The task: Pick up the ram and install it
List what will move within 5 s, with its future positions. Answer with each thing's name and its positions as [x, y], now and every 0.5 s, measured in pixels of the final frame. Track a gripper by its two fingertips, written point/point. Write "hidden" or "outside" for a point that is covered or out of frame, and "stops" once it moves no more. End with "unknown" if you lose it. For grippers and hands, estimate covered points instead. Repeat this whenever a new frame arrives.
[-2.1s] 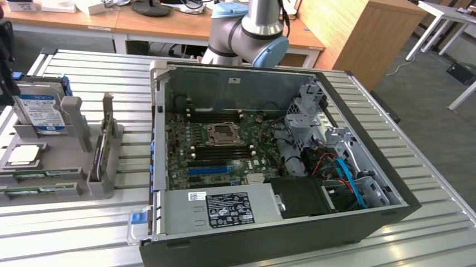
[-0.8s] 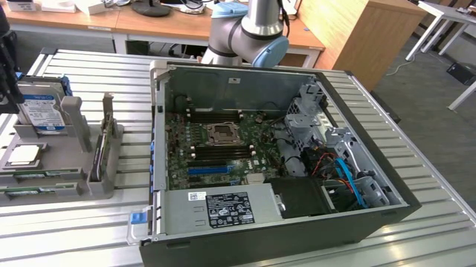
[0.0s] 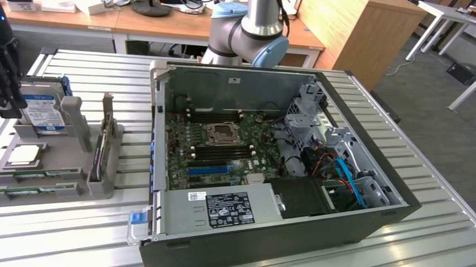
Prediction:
black two-finger gripper: [16, 117]/[22, 107] [18, 120]/[24, 110] [19, 123]/[25, 112] [21, 125]/[27, 115] [23, 128]/[28, 117] [24, 131]/[29, 120] [26, 134]/[31, 123] [26, 135]/[31, 124] [26, 136]/[31, 125] [24, 140]/[29, 129] [22, 144]/[28, 133]

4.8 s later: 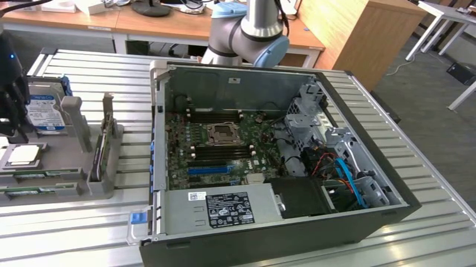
black two-finger gripper: [23, 142]/[28, 131] [20, 146]/[26, 135] [18, 151]/[24, 139] [16, 154]/[22, 142] [14, 158]/[20, 146] [14, 160]/[20, 148] [14, 161]/[20, 149] [15, 163]/[21, 150] [16, 164]/[22, 151] stops

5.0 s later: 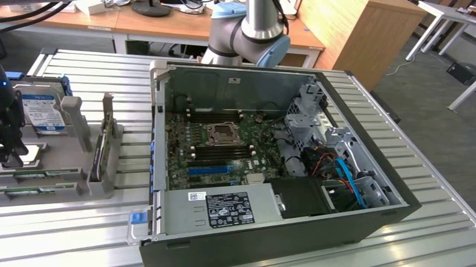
black two-finger gripper: [18, 166]/[24, 154] [18, 168]/[24, 155] [19, 169]/[25, 156] [19, 171]/[25, 158] [20, 173]/[25, 159] [21, 174]/[26, 161] [21, 175]/[26, 162] [21, 176]/[26, 163] [22, 178]/[28, 164] stops

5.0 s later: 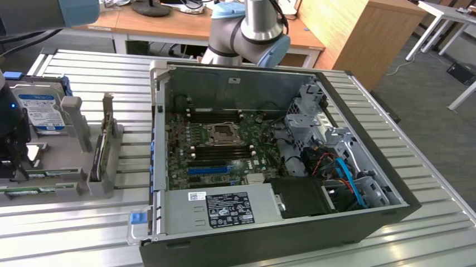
black two-finger gripper: [24, 180]/[29, 167] [25, 182]/[30, 168] [26, 183]/[31, 169] [26, 184]/[32, 170] [27, 185]/[32, 171] [28, 186]/[33, 172] [28, 186]/[33, 173] stops

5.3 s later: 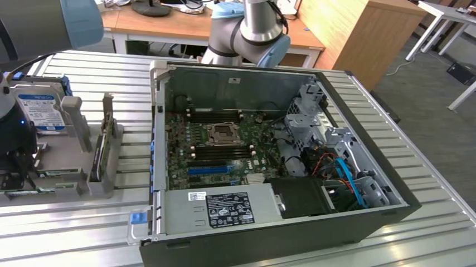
black two-finger gripper: [31, 189]/[36, 176] [32, 190]/[36, 177] [33, 191]/[37, 178] [33, 192]/[38, 179] [34, 192]/[38, 179] [36, 192]/[40, 179] [39, 192]/[43, 179] [42, 192]/[45, 179] stops

